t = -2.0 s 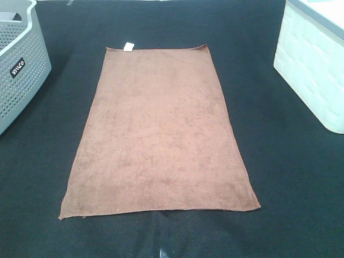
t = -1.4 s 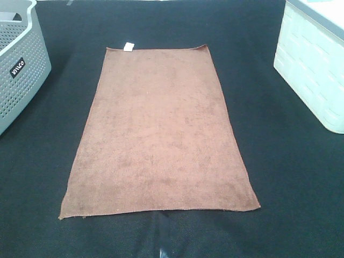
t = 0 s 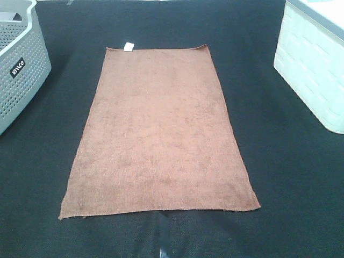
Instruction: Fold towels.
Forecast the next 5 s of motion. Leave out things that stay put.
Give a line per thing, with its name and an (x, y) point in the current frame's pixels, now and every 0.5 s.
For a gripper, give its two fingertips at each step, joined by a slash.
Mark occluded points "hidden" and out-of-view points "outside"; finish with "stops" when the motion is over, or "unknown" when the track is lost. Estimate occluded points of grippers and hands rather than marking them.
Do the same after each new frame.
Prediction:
left gripper: outside outside outside outside outside outside outside (51, 173)/(15, 192) (63, 179)/(30, 199) (83, 183)/(53, 205) (97, 180)/(69, 202)
right gripper: outside outside outside outside outside outside outside (269, 159)/(306, 174) (257, 166)/(291, 182) (242, 174)/(272, 191) (232, 179)/(257, 196)

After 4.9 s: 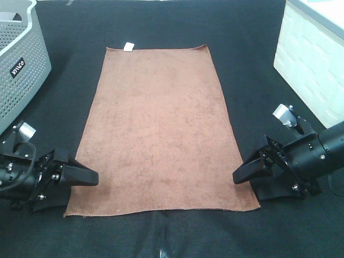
brown towel: (159, 134) (159, 134) (159, 135) (158, 152) (158, 161) (157, 125) (154, 110) (154, 94) (157, 91) stops
left gripper: (98, 179)/(68, 203) (93, 187)/(76, 198) (87, 195)/(84, 199) (69, 220)/(66, 225) (60, 226)/(57, 232) (71, 151)/(68, 155) (78, 89)/(75, 93) (95, 54)/(92, 58) (103, 54)/(101, 58) (107, 56)/(105, 61) (115, 56)/(105, 64)
right gripper: (234, 178)/(259, 197) (224, 183)/(246, 192) (239, 187)/(242, 191) (253, 214)/(256, 220) (260, 228)/(263, 234) (247, 146)/(250, 150) (230, 84)/(233, 87) (217, 57)/(220, 60) (214, 57)/(217, 60) (211, 54)/(216, 58) (206, 58)/(220, 62)

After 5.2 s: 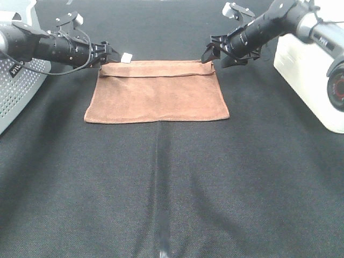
brown towel: (157, 92) (157, 92) (157, 92) (157, 92) (157, 92) (157, 92) (157, 92) (157, 92) (157, 106) (157, 114) (157, 105)
left gripper: (119, 56)/(105, 66) (117, 68)/(99, 80) (115, 80)/(92, 95) (107, 93)/(81, 108) (102, 97)/(75, 112) (106, 103)/(80, 117) (106, 108)/(87, 118) (102, 111)/(96, 115) (92, 126)/(89, 129) (83, 130)/(80, 133) (90, 102)/(87, 105)
right gripper: (203, 61)/(223, 66) (208, 68)/(230, 74) (214, 75)/(238, 83) (218, 91)/(243, 99) (219, 102)/(243, 110) (214, 105)/(237, 114) (213, 108)/(229, 114) (214, 110)/(220, 113) (223, 129)/(226, 132) (229, 134)/(232, 136) (223, 102)/(226, 105)

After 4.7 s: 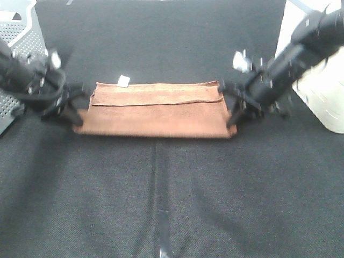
brown towel: (156, 111) (157, 100) (158, 99) (158, 99) (158, 99) (159, 99) (144, 96) (136, 91) (152, 92) (162, 96) (164, 97)
left gripper: (82, 122)/(80, 125) (96, 84)/(94, 86) (103, 84)/(92, 90) (110, 88)/(89, 96) (116, 90)/(88, 101) (116, 91)/(99, 98) (97, 84)/(92, 87) (102, 61)/(97, 64) (142, 57)/(135, 60) (170, 57)/(154, 68) (161, 33)/(134, 54)
right gripper: (228, 124)/(232, 126) (218, 84)/(222, 86) (214, 82)/(225, 86) (211, 83)/(229, 88) (207, 85)/(233, 90) (208, 85)/(234, 90) (210, 75)/(236, 81) (211, 65)/(238, 71) (211, 64)/(238, 72) (208, 62)/(234, 71) (182, 55)/(207, 68)

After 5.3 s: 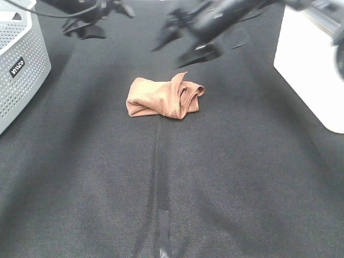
left gripper: (133, 16)/(105, 37) (122, 20)/(96, 40) (123, 21)/(96, 41) outside outside outside outside outside outside outside outside
right gripper: (153, 50)/(177, 66) (146, 82)/(168, 98) (172, 87)/(194, 98) outside outside outside outside outside outside outside outside

